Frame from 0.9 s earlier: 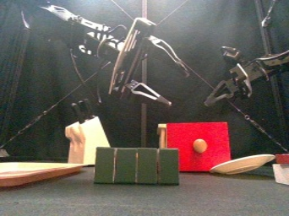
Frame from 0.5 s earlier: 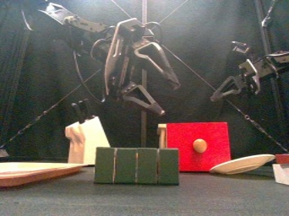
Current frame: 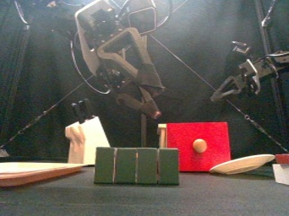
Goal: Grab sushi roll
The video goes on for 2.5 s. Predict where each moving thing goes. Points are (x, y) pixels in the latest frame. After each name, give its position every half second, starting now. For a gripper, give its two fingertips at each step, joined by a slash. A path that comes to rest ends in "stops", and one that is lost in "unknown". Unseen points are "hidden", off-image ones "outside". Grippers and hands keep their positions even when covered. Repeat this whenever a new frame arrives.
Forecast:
green toy sushi roll: (137, 166) (137, 166) (137, 166) (137, 166) (140, 159) (152, 137)
left gripper: (159, 93)/(158, 116) (152, 131)/(152, 140) (145, 164)/(146, 161) (137, 174)/(139, 168) (144, 166)/(144, 163) (159, 140)/(158, 141)

